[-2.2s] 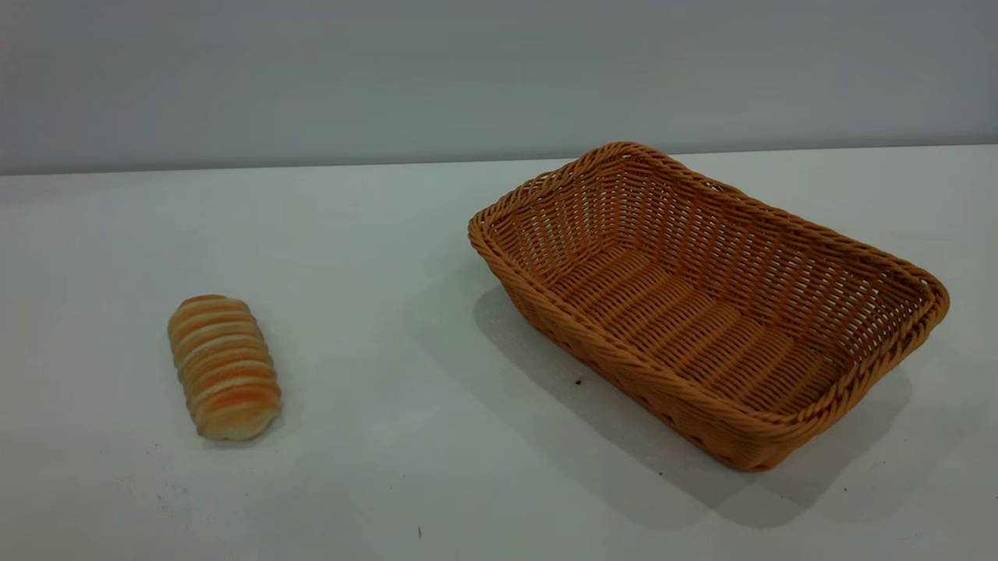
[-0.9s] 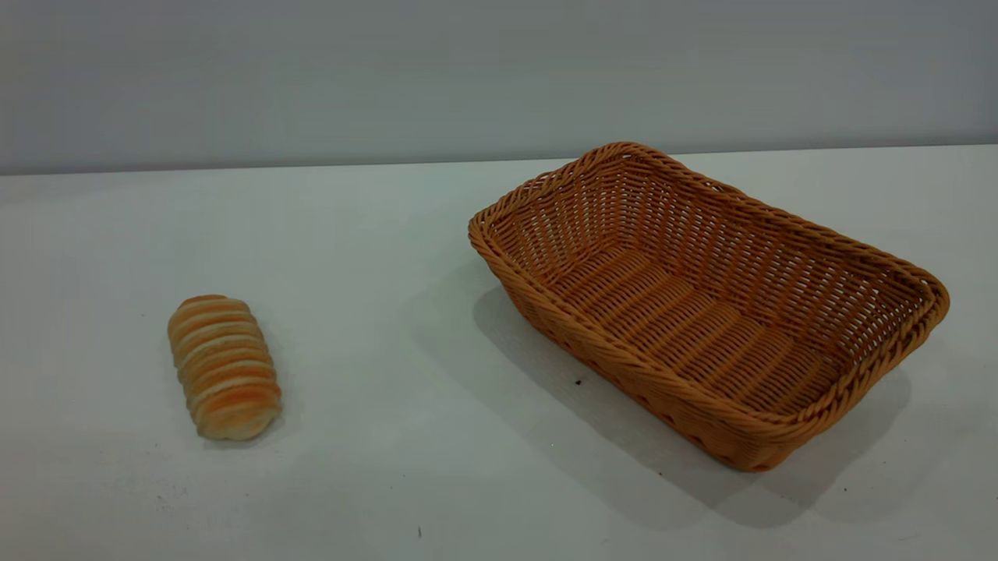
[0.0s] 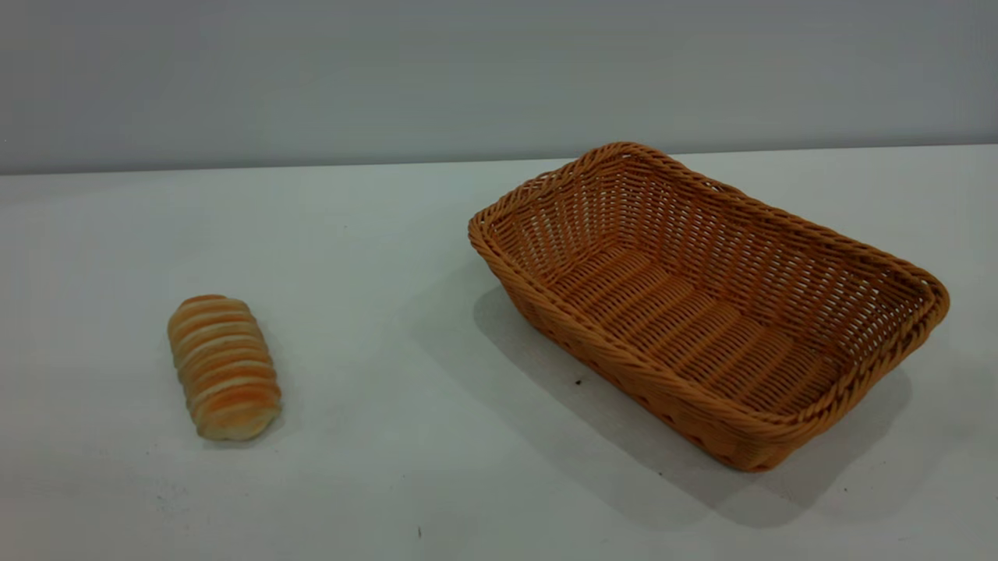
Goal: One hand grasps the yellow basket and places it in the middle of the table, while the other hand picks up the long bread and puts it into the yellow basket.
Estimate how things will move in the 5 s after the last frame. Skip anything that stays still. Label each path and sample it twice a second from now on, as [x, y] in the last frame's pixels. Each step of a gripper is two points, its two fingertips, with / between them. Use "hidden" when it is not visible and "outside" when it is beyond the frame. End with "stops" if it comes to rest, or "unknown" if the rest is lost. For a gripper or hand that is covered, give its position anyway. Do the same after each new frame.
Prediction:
woven wicker basket: [702, 305] [702, 305] [702, 305] [702, 305] [674, 288] [624, 279] [539, 298] [493, 316] stops
robot's right gripper: outside outside [884, 307]/[960, 346] [850, 341]/[918, 385] [805, 362]/[833, 383] [765, 296]/[792, 312] [667, 296]/[696, 301] [650, 293]/[691, 298] [748, 188]/[809, 202] [947, 30]/outside outside

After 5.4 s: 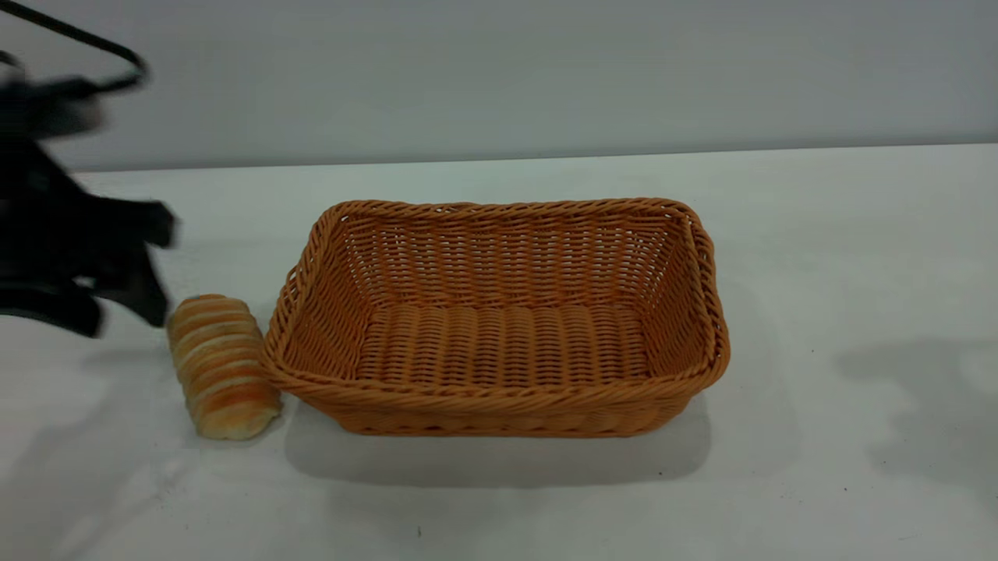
long ridged bread: [223, 366] [211, 316] [200, 265] [325, 172] [401, 283] [402, 293] stops
robot's left gripper: [96, 320]/[163, 311] [187, 369]/[240, 366] [189, 279]/[196, 279] [302, 156]/[309, 157] [358, 212]/[404, 219] [49, 13]/[126, 37] outside outside outside outside outside

